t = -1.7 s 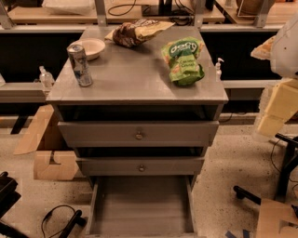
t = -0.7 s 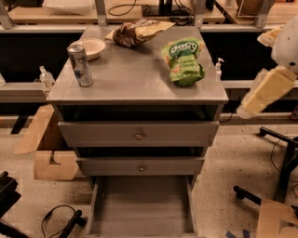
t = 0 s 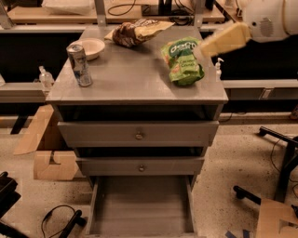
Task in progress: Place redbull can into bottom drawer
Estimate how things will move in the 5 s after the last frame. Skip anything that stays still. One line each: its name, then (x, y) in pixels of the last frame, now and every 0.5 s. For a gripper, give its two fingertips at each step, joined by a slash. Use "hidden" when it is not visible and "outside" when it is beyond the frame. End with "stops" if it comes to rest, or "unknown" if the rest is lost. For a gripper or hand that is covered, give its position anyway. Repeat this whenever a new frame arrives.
robot gripper with yellow fingers: (196, 53)/(237, 2) (181, 43)/(220, 3) (163, 45)/(207, 3) (125, 60)/(164, 22) (95, 70)/(133, 33) (81, 73)/(117, 38) (70, 69)/(94, 41) (64, 62)/(76, 44) (65, 56)/(73, 45) (62, 54)/(72, 42) (59, 53)/(73, 37)

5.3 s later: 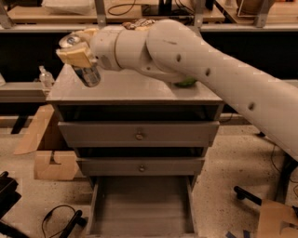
silver and blue Red Bull can: (80, 61) (84, 98) (109, 138) (138, 161) (156, 165) (151, 170) (141, 182) (138, 190) (137, 192) (130, 196) (126, 199)
robot gripper with yellow fingers: (58, 53)/(74, 34) (61, 93)/(78, 72) (91, 136)/(103, 115) (123, 161)/(132, 142) (144, 164)/(152, 147) (139, 170)/(147, 153) (131, 184)/(137, 168) (129, 190)/(135, 176) (129, 192)/(134, 178) (122, 197)/(127, 183) (119, 200)/(123, 187)

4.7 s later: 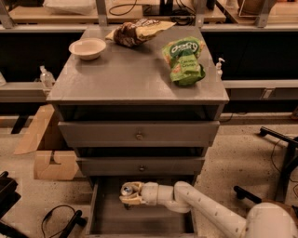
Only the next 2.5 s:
silver and blue Red Bull can: (128, 197) (125, 200) (123, 202) (122, 204) stops
robot gripper with yellow fingers: (120, 198)/(125, 185) (118, 201)/(122, 188) (116, 204)/(120, 190) (115, 206)/(118, 193) (115, 206)/(118, 192) (114, 207)/(116, 190)

